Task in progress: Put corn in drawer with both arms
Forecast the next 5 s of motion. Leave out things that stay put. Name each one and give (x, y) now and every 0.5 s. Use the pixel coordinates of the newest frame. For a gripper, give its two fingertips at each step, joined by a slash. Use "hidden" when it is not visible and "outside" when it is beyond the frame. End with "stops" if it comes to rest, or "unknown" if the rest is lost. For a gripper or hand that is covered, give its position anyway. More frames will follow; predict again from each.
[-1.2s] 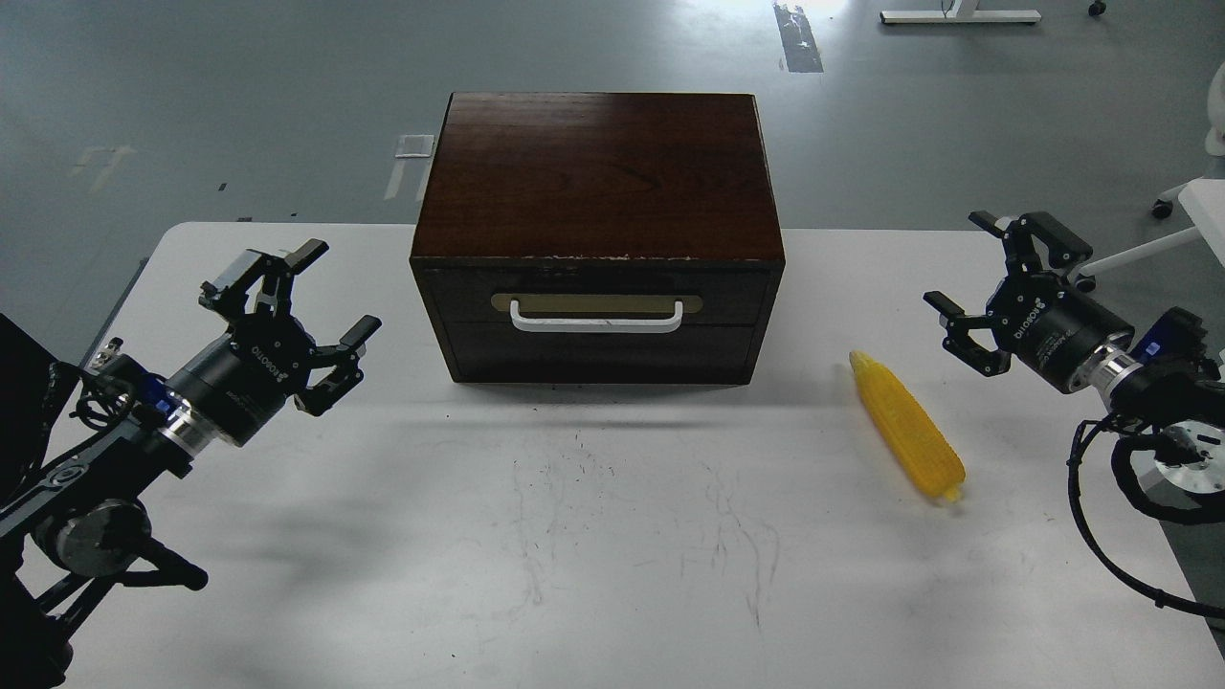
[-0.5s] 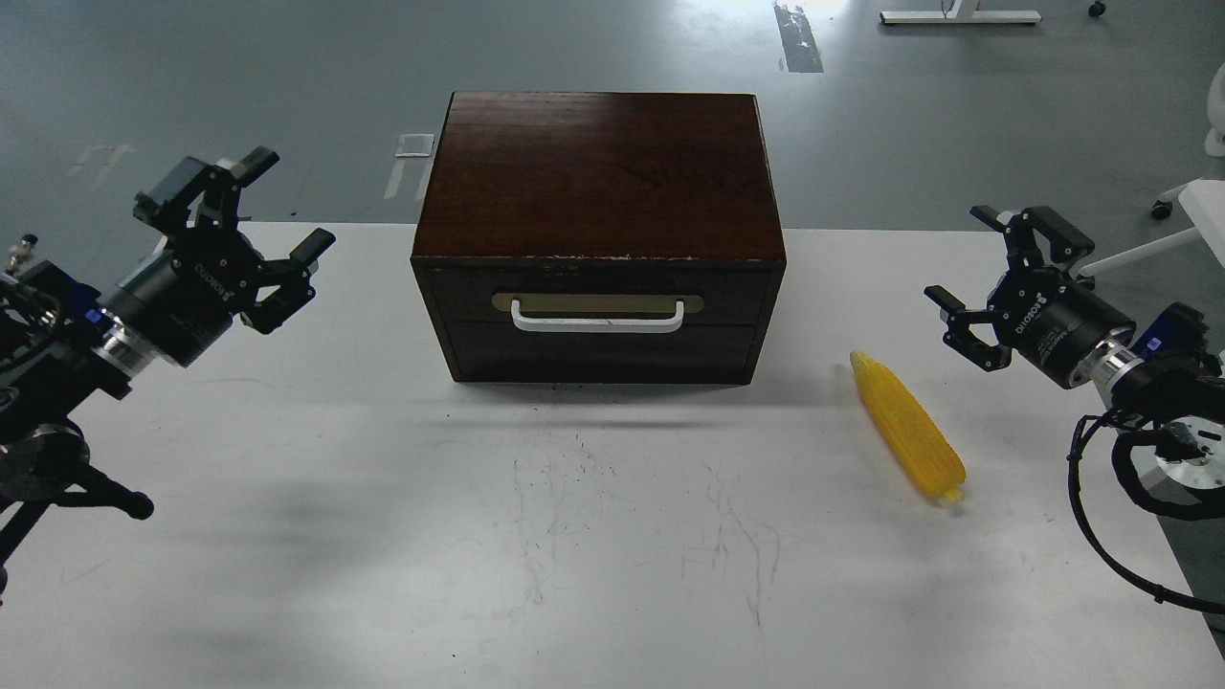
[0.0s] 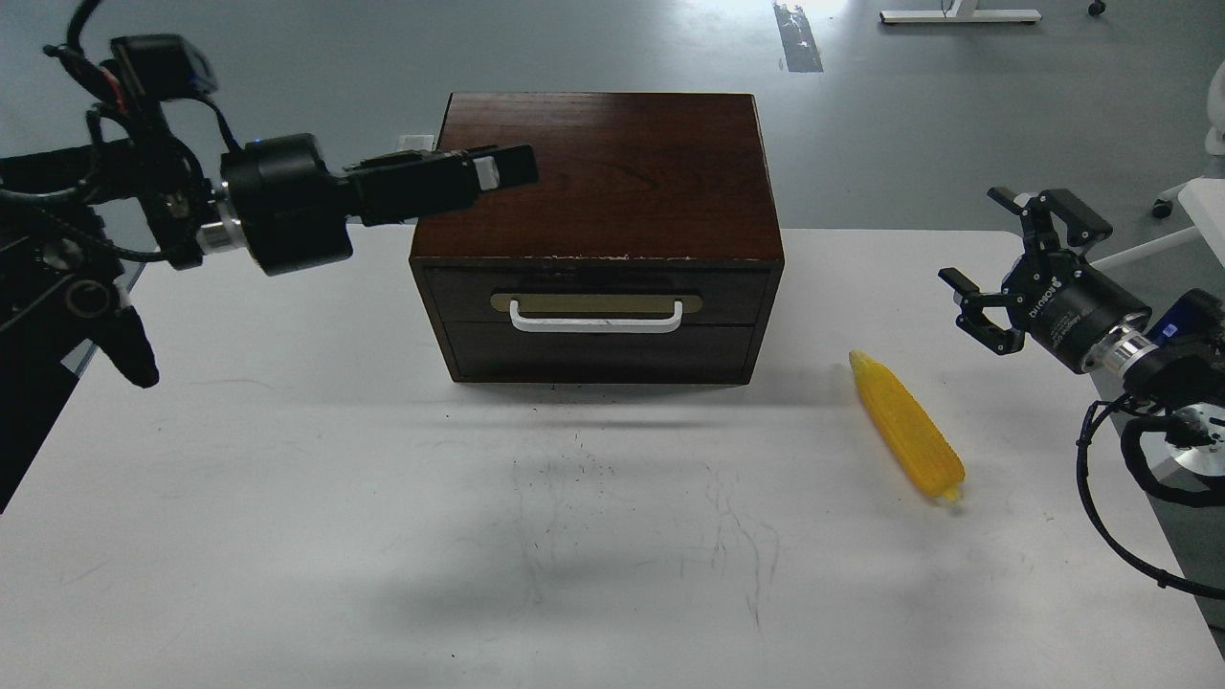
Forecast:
wooden drawer with white handle: (597, 300) (597, 300) (597, 300) (597, 300) (597, 304) (597, 321) (596, 343) stops
robot's left gripper: (566, 174)/(531, 159) (683, 380)/(655, 298) (646, 386)/(624, 304) (622, 381)/(599, 302) (617, 392)/(595, 314) (633, 459)/(621, 372) (623, 506)/(619, 410) (693, 401)/(662, 317) outside/(462, 89) (281, 61)/(360, 150) (309, 105)/(380, 187)
robot's right gripper: (1006, 179)/(956, 254) (1010, 171)/(959, 246) (1015, 168)/(963, 243) (1013, 168)/(961, 243) (1017, 168)/(965, 243) (1020, 167)/(967, 243) (1020, 167)/(967, 243) (1016, 169)/(972, 246) (932, 243)/(959, 290) (914, 356)/(972, 345) (895, 395)/(949, 378)

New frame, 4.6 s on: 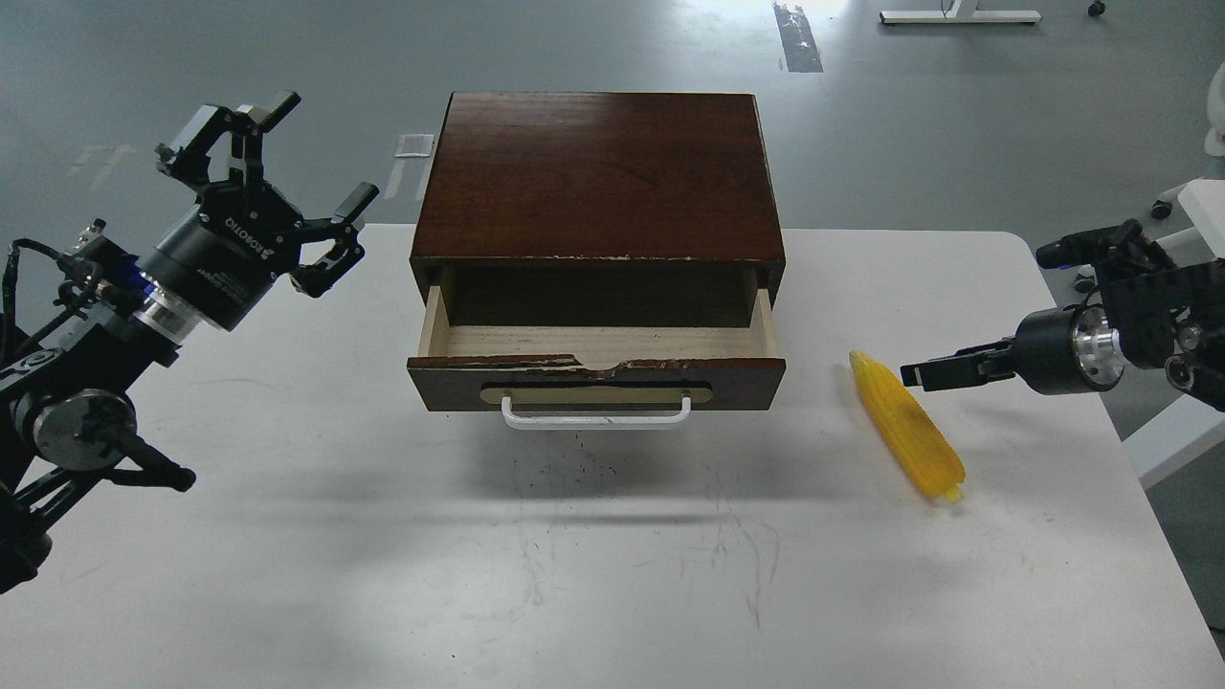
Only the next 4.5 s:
yellow corn cob: (907, 427) (907, 427) (913, 423) (798, 374) (682, 325) (597, 291) (608, 311) (618, 320) (628, 322) (638, 323)
robot's left gripper: (285, 81)/(362, 165) (309, 104)/(380, 186) (307, 100)/(379, 182) (298, 92)/(372, 174) (277, 76)/(355, 160) (267, 72)/(345, 157) stops
robot's right gripper: (908, 365)/(966, 350) (895, 405)/(944, 389) (916, 422)/(919, 421) (865, 171)/(870, 168) (633, 219)/(637, 212) (614, 296)/(617, 278) (627, 332)/(635, 289) (628, 344)/(639, 283) (618, 341)/(632, 274) (597, 100)/(662, 89)

